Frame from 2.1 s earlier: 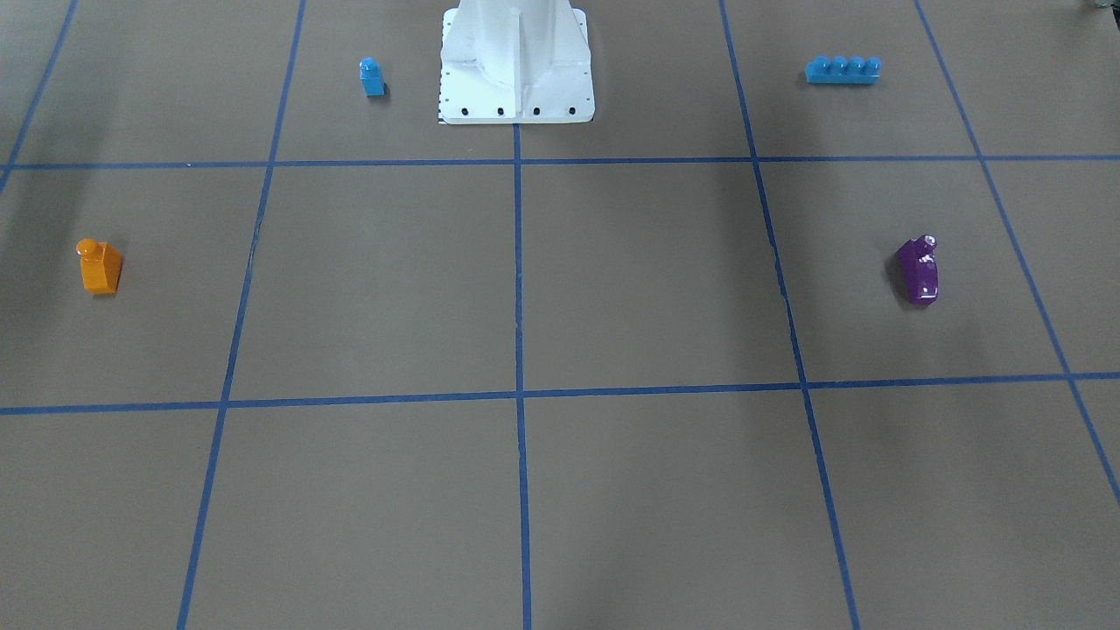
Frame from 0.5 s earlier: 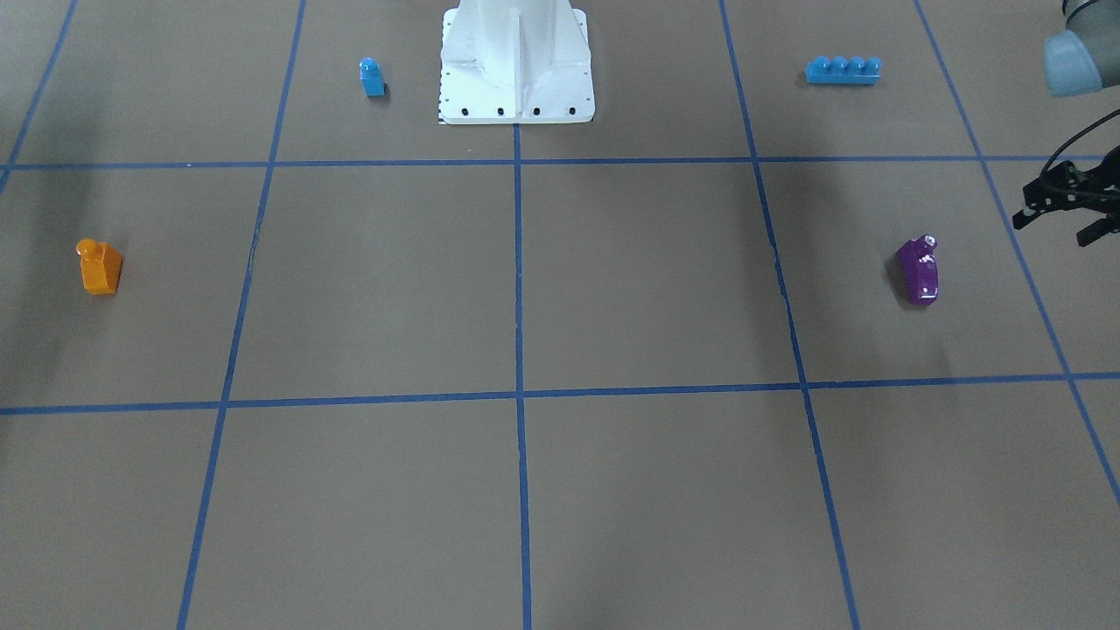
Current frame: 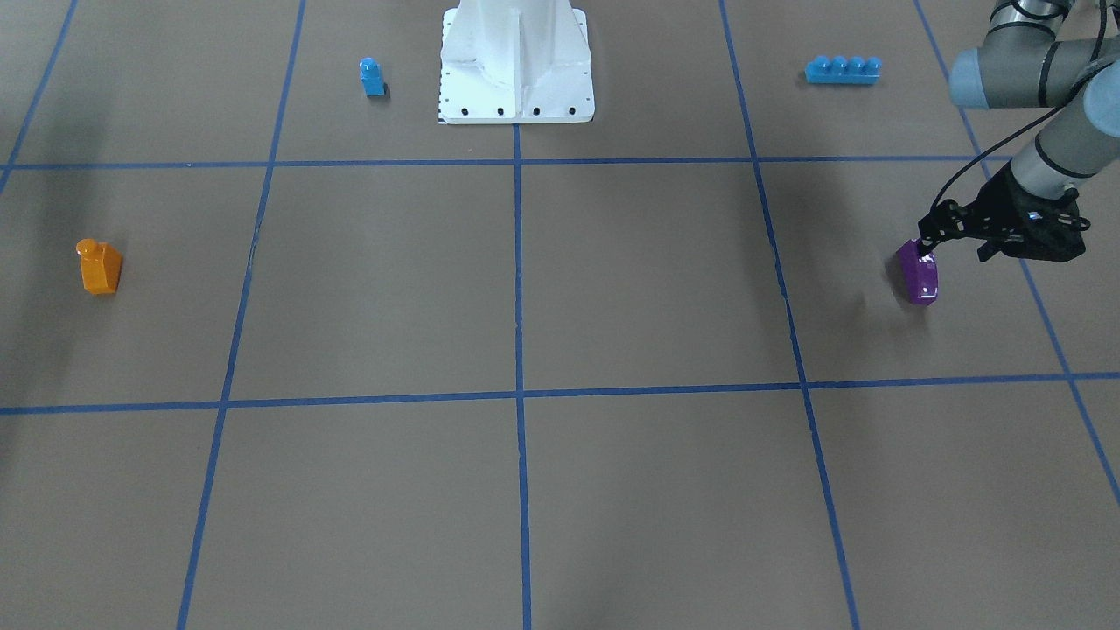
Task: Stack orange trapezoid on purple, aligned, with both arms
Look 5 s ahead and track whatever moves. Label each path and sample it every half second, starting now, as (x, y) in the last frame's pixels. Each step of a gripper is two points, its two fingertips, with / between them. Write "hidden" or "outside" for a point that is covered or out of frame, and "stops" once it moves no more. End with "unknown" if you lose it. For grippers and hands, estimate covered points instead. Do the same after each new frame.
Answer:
purple trapezoid block: (917, 270) (915, 270) (912, 271) (910, 271) (803, 255) (696, 241) (626, 254) (556, 267) (509, 276) stops
robot's left gripper: (979, 257)/(922, 252) (955, 257)/(899, 252) (937, 261)/(902, 257) (922, 262)/(901, 259) (832, 239)/(810, 237) (661, 225)/(638, 224) (555, 247)/(532, 245) (523, 265)/(501, 264) (520, 265)/(499, 264) (528, 266)/(495, 264) (547, 249)/(486, 244)

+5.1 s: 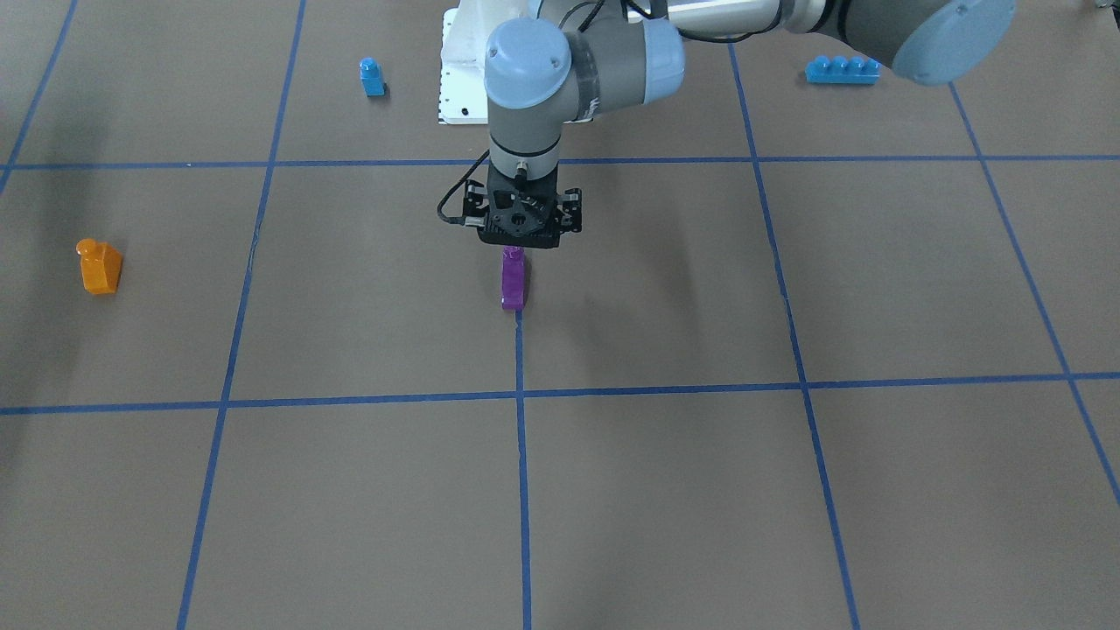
orange trapezoid block: (100, 266) (100, 266) (100, 266) (100, 266) (101, 267) (124, 268) (187, 268) (250, 268) (351, 258) (458, 247) (501, 245)
robot's left gripper: (557, 242)/(495, 235) (732, 202)/(668, 182) (788, 197)/(724, 172) (787, 197)/(723, 171) (784, 197)/(721, 171) (784, 197)/(721, 172) (811, 191)/(747, 169) (938, 191)/(866, 180) (1030, 166)/(959, 156) stops
robot's right gripper: outside (29, 230)/outside (88, 246)/(21, 254) (107, 259)/(45, 265) (116, 259)/(65, 266) (115, 267)/(92, 271) (149, 266)/(124, 270) (244, 266)/(218, 268) (401, 242)/(377, 242) (497, 241)/(474, 240) (512, 243)/(489, 242)

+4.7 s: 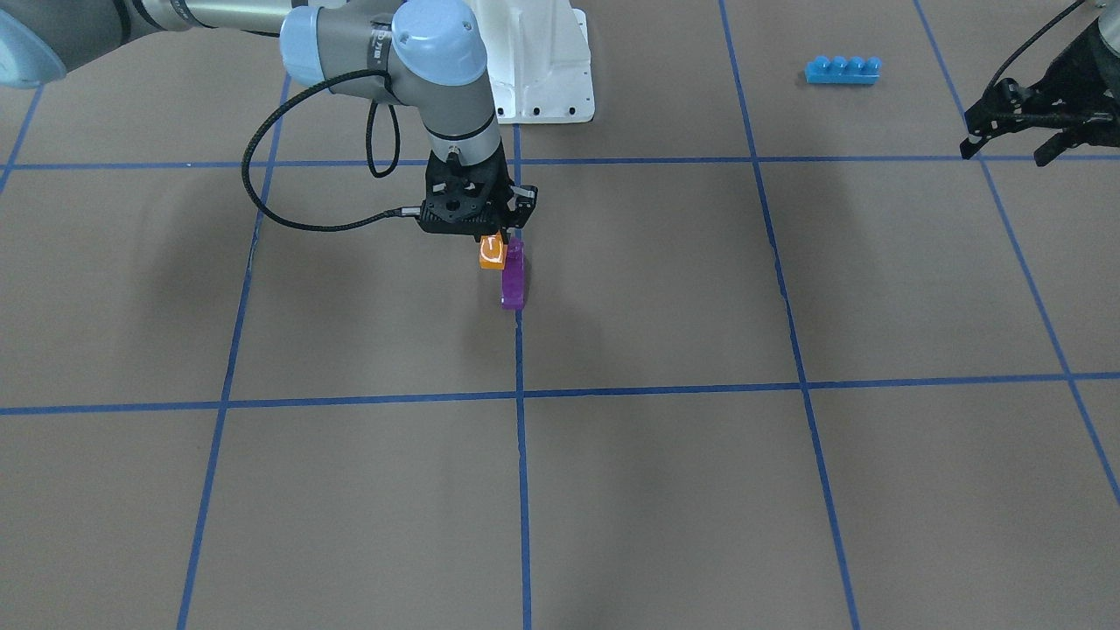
robot's left gripper: (1034, 162)/(964, 155) (1033, 161)/(964, 155) (1033, 162)/(964, 155) (1033, 162)/(964, 155) (1033, 162)/(964, 155) (1032, 163)/(963, 156) (1033, 163)/(964, 157) (1033, 163)/(964, 157) (1034, 163)/(964, 157) (1060, 183)/(991, 175) outside/(1084, 178)
robot's right gripper: (503, 241)/(480, 240) (515, 245)/(493, 244) (515, 245)/(493, 243) (515, 244)/(492, 243) (514, 246)/(492, 244) (513, 248)/(491, 246) (515, 247)/(493, 246) (520, 248)/(486, 245) (532, 247)/(472, 243) (495, 263)/(428, 260) (362, 283)/(282, 285)

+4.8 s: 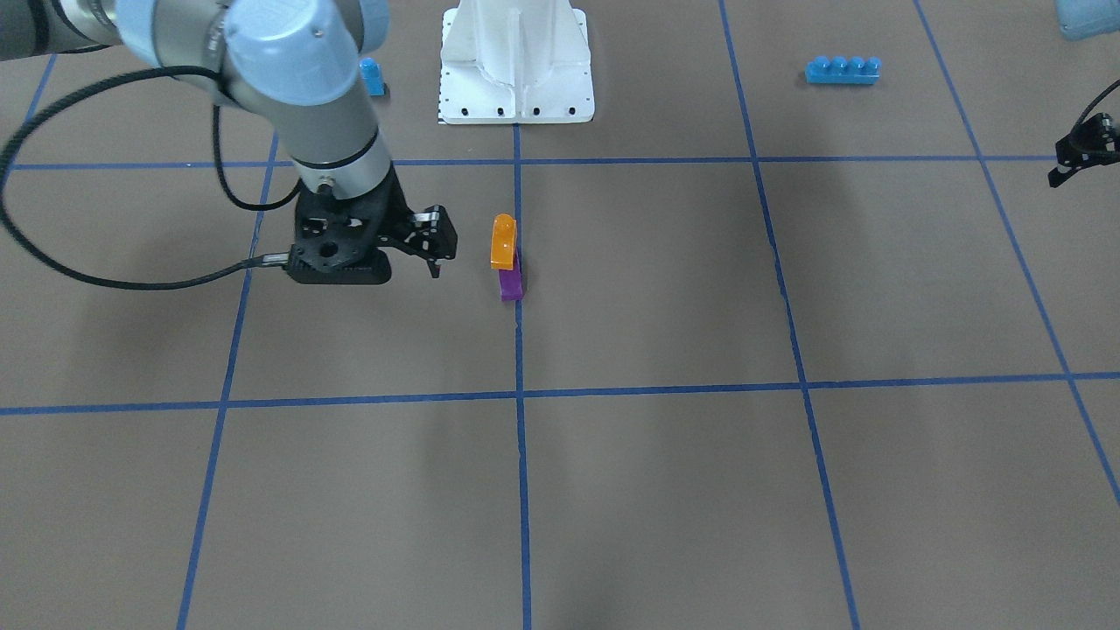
robot's left gripper: outside/(1056, 182) outside/(1115, 172) outside outside outside stops
robot's right gripper: (429, 272)/(354, 271) (199, 297)/(112, 308) outside outside outside stops

